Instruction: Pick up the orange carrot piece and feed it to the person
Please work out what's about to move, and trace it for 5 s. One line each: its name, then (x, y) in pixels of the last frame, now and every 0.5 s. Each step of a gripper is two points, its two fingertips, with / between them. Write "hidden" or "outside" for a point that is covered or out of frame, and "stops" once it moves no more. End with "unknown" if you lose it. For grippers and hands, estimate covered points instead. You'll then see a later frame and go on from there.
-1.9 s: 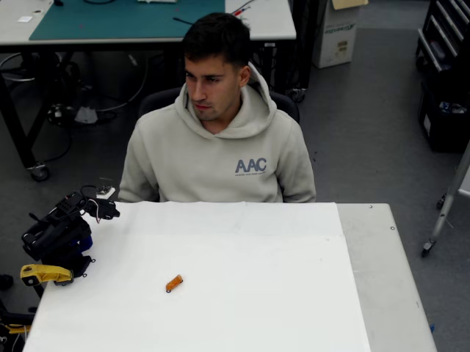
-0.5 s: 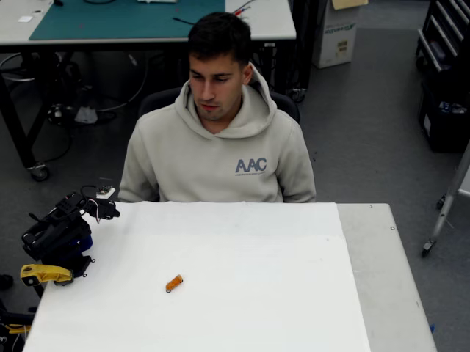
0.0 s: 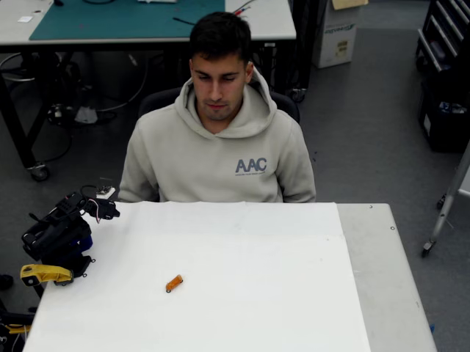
gripper: (120, 215)/(120, 215) (120, 215)/(120, 215) (122, 210)/(122, 210) (134, 205)/(134, 205) (150, 214)/(150, 214) (158, 235)/(158, 235) (166, 253)/(166, 253) (173, 267)/(173, 267) (170, 277)/(170, 277) stops

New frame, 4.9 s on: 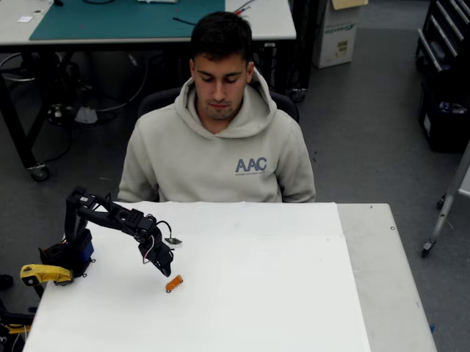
orange carrot piece: (174, 283) (174, 283) (174, 283) (174, 283) (174, 283) (174, 283) (178, 276) (188, 260) (205, 225) (222, 190) (222, 165)
gripper: (170, 276)/(171, 277) (171, 277)/(178, 287) (171, 278)/(178, 288) (175, 283)/(182, 292) (175, 286)/(182, 295) (169, 291)/(171, 295) (169, 288)/(171, 292) (187, 265)/(190, 267) (213, 219)/(215, 220) (229, 188)/(231, 187) (225, 167)/(226, 164)

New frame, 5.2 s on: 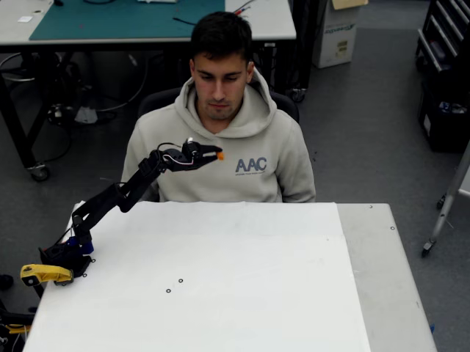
orange carrot piece: (220, 155) (217, 132) (219, 134) (215, 126) (212, 123) (211, 121) (210, 120) (209, 119) (210, 118) stops
gripper: (223, 152)/(224, 149) (220, 130)/(219, 127) (221, 131)/(219, 128) (215, 119)/(213, 117) (213, 118)/(211, 115) (213, 117)/(211, 115) (213, 116)/(211, 114) (212, 116)/(210, 114) (215, 118)/(210, 112) (224, 128)/(218, 120) (228, 133)/(224, 128)

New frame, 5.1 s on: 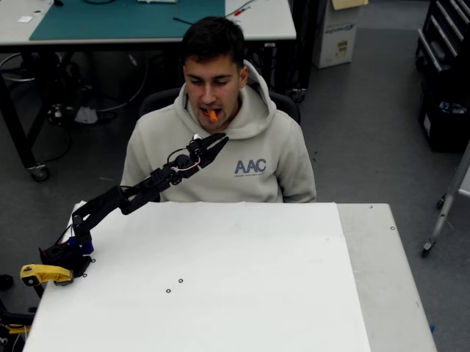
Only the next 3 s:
gripper: (228, 134)/(226, 132) (238, 153)/(238, 153) (237, 165)/(237, 165) (210, 184)/(210, 184) (184, 201)/(184, 201) (155, 208)/(155, 208) (144, 209)/(144, 209)

